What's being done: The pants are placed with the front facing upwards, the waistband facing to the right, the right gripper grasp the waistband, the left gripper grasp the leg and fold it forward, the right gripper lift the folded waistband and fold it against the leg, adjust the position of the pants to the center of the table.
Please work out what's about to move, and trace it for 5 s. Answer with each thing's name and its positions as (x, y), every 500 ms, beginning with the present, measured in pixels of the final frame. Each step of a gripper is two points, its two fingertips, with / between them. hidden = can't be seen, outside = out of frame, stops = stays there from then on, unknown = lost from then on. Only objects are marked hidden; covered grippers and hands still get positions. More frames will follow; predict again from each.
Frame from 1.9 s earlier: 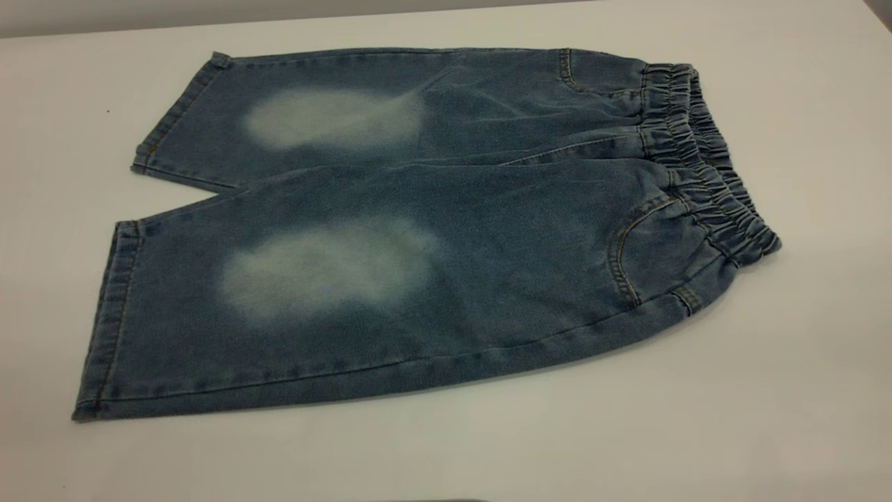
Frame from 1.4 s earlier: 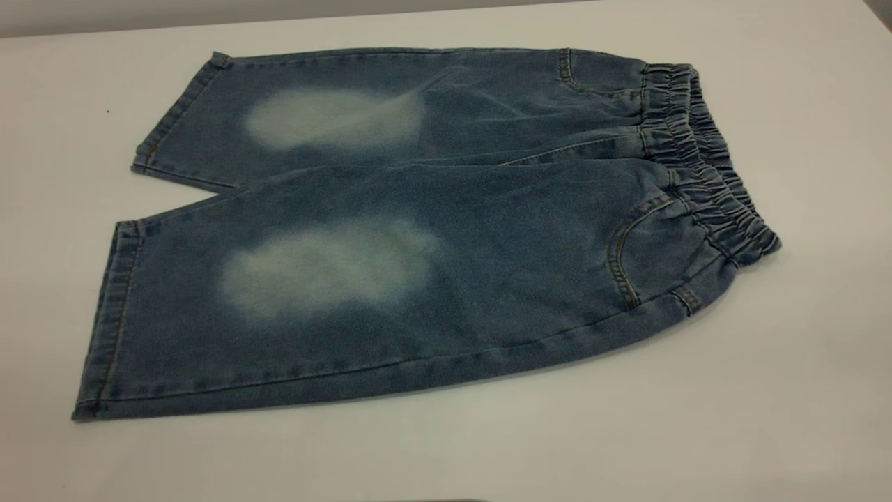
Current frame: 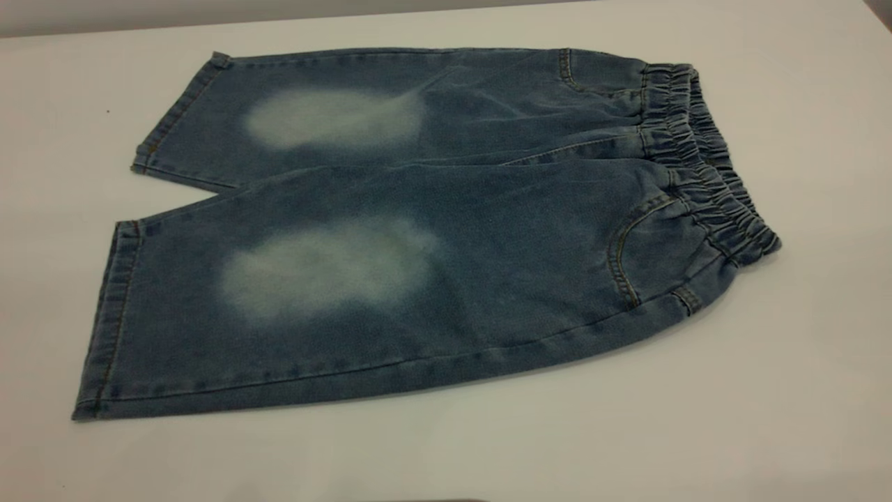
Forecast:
blue denim pants: (407, 223) (407, 223) (407, 223) (407, 223) (407, 223) (407, 223) (407, 223) (398, 223) (389, 223) stops
right gripper: outside outside outside (708, 136)/(786, 194) (704, 199)/(783, 253) (719, 213)/(798, 262) (703, 209)/(778, 259) (673, 179)/(732, 233) (659, 178)/(691, 213) (670, 192)/(683, 211) (670, 192)/(683, 211)

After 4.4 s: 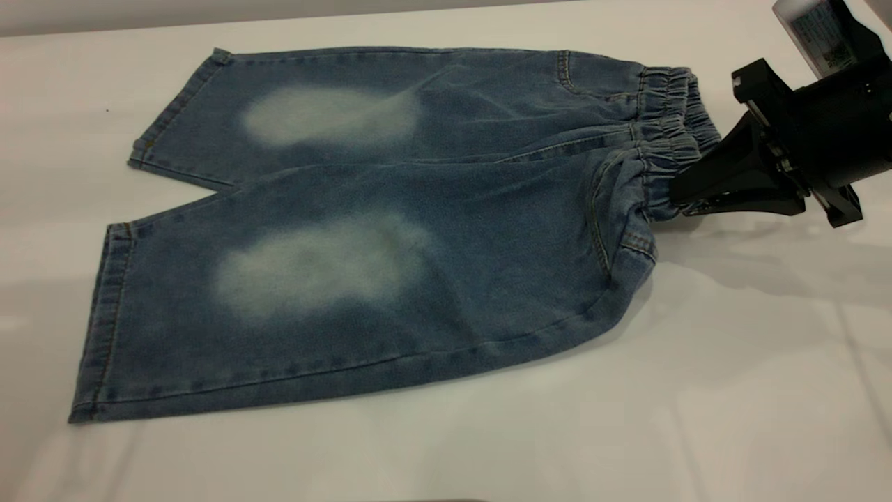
blue denim pants: (387, 223) (387, 223) (387, 223) (387, 223) (386, 222) (384, 205) (402, 170) (425, 131) (442, 108) (449, 89) (449, 91)
left gripper: outside (16, 310)/(1, 316) (72, 356)/(26, 362) (127, 402)/(51, 408) (132, 409)/(100, 412) (82, 330)/(69, 333) (104, 224)/(92, 227) (146, 118)/(134, 121) (201, 59)/(190, 62) (242, 47)/(231, 49) (239, 51)/(227, 54)
right gripper: (670, 192)/(683, 211) (670, 192)/(683, 211) (670, 192)/(683, 211) (670, 192)/(683, 211) (670, 193)/(683, 212) (678, 145)/(690, 163) (696, 102)/(705, 119) (715, 64)/(723, 80) (718, 49)/(725, 64) outside (701, 0)/(708, 6)

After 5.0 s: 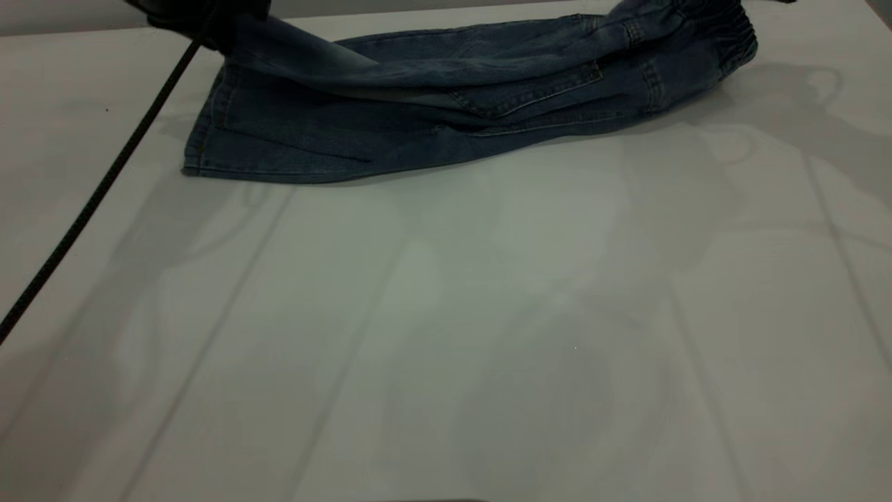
blue denim pants: (449, 91) (451, 89) (452, 88) (453, 88) (453, 88) (444, 89) (413, 91) (382, 94) (368, 97) (353, 101) (339, 104)
left gripper: (238, 52)/(227, 54) (229, 39)/(192, 33) (220, 26)/(156, 12) (226, 25)/(153, 8) (276, 36)/(204, 21) (307, 43)/(240, 30) (347, 82)/(284, 69) (387, 120)/(328, 108) (325, 47)/(269, 36) (259, 66)/(199, 52) outside
right gripper: (701, 0)/(708, 6) (706, 0)/(713, 19) (712, 0)/(719, 32) (741, 8)/(755, 62) (705, 31)/(741, 92) (694, 36)/(725, 92) outside outside outside outside outside

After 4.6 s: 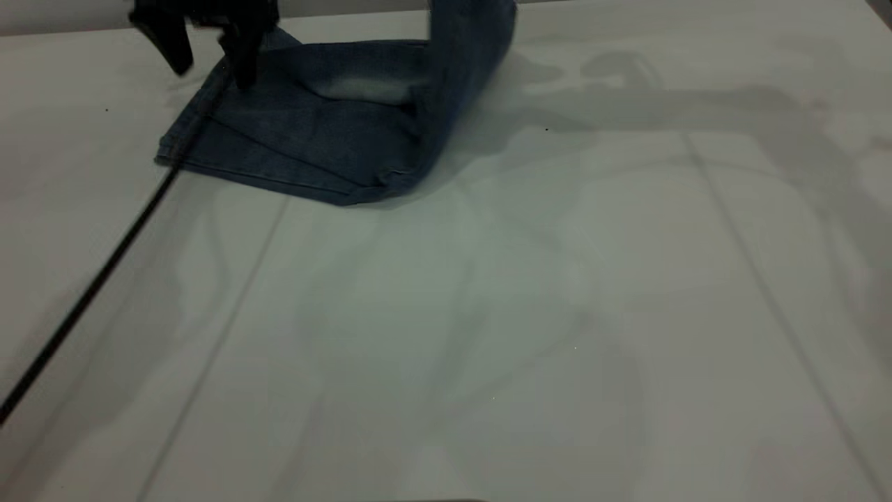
blue denim pants: (348, 102) (336, 105) (324, 108) (315, 112) (313, 113) (311, 113) (311, 113) (311, 113) (311, 113) (310, 113) (303, 110)
left gripper: (245, 89)/(184, 74) outside outside outside outside outside outside outside (463, 72)/(404, 53) (376, 65)/(317, 48) (265, 42)/(203, 31)
right gripper: outside outside (290, 6)/(297, 17) (277, 34)/(290, 56) (266, 27)/(274, 45) (258, 8)/(256, 18) (334, 0)/(332, 7) (478, 0)/(481, 8) (601, 0)/(608, 10) (608, 0)/(615, 13) (608, 0)/(615, 13)

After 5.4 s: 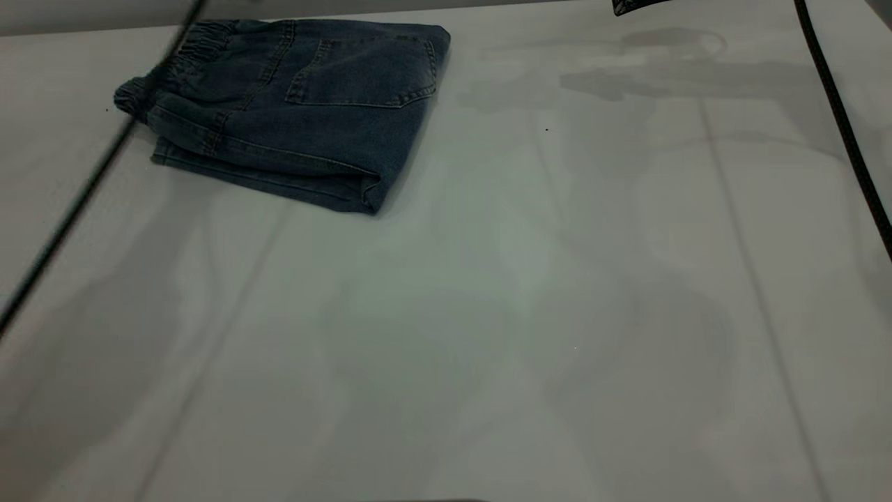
blue denim pants: (295, 110) (295, 110) (298, 113) (370, 127) (392, 129) stops
left gripper: outside (297, 106)/(263, 75) (328, 121)/(277, 93) (422, 134)/(361, 113) (443, 37)/(377, 27) outside outside outside outside outside outside

